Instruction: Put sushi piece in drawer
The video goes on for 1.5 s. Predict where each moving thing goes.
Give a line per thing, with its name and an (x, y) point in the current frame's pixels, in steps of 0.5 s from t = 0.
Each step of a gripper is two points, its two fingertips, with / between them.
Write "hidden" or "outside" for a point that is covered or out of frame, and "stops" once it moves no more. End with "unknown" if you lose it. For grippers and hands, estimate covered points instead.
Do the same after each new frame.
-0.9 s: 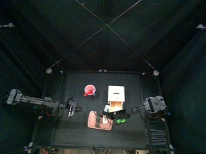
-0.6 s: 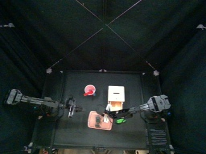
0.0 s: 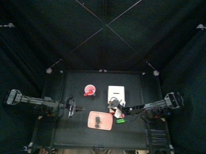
right gripper: (109, 108)/(111, 106) (113, 108)/(115, 105) stops

